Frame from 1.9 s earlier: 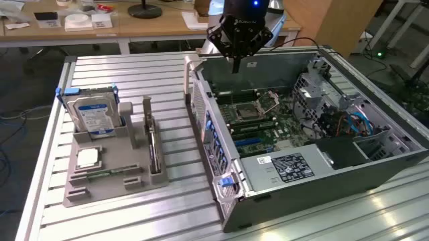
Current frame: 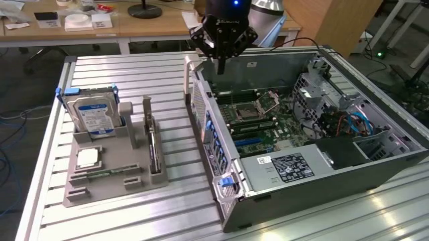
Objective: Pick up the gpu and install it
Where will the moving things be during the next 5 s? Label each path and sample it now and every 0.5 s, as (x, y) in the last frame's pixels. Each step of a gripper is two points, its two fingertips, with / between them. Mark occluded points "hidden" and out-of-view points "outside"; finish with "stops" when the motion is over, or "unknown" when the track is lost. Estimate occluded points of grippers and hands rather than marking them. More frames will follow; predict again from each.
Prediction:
gripper: (218, 73)/(218, 73) (213, 73)/(213, 73) (208, 74)/(208, 74) (203, 74)/(203, 74) (198, 75)/(198, 75) (193, 75)/(193, 75) (189, 75)/(189, 75) (184, 76)/(184, 76) (179, 76)/(179, 76) (175, 77)/(175, 77) (170, 77)/(170, 77)

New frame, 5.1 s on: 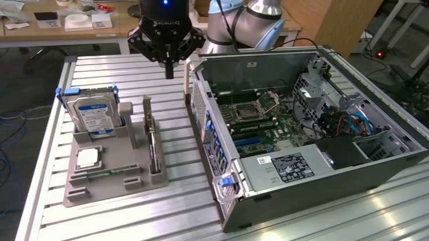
gripper: (169, 77)/(169, 77) (165, 78)/(165, 78) (160, 78)/(160, 78) (155, 79)/(155, 79) (150, 79)/(150, 79) (145, 80)/(145, 80) (140, 80)/(140, 80) (135, 81)/(135, 81) stops

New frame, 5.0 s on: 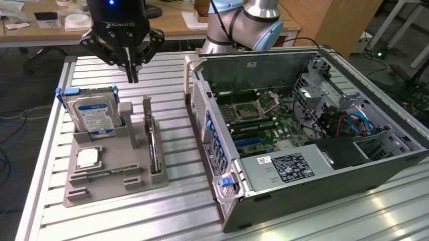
gripper: (134, 81)/(133, 81) (140, 81)/(127, 82) (144, 80)/(123, 81) (146, 79)/(119, 81) (146, 81)/(119, 84) (147, 84)/(120, 87) (147, 86)/(120, 88) stops

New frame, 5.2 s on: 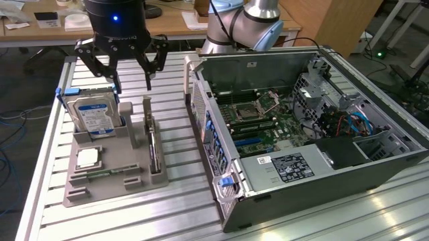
gripper: (147, 89)/(121, 91) (147, 90)/(121, 93) (148, 91)/(121, 94) (149, 93)/(122, 95) (149, 96)/(123, 99) (149, 99)/(123, 102) (150, 103)/(124, 106) (150, 107)/(125, 110) (152, 109)/(124, 112) (154, 111)/(125, 114) (155, 113)/(127, 116)

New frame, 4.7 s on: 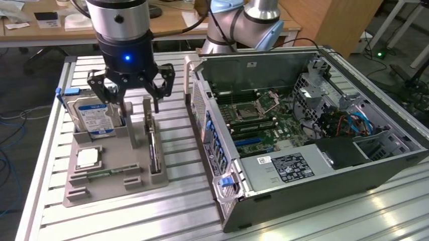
gripper: (155, 111)/(126, 115) (156, 114)/(127, 118) (156, 117)/(128, 121) (157, 121)/(129, 124) (157, 124)/(130, 127) (158, 126)/(130, 130) (158, 128)/(131, 132) (158, 130)/(131, 134) (159, 132)/(132, 136) (160, 134)/(134, 138) (161, 136)/(135, 140)

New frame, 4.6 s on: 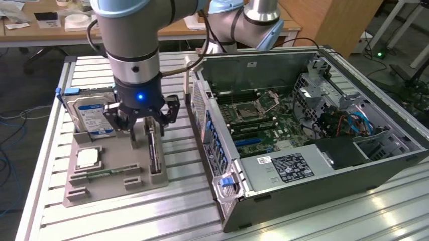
gripper: (160, 135)/(134, 138) (161, 137)/(135, 141) (161, 140)/(136, 144) (162, 142)/(137, 145) (163, 143)/(138, 147) (164, 145)/(140, 149) (165, 147)/(140, 150) (165, 147)/(140, 150) (162, 148)/(142, 151) stops

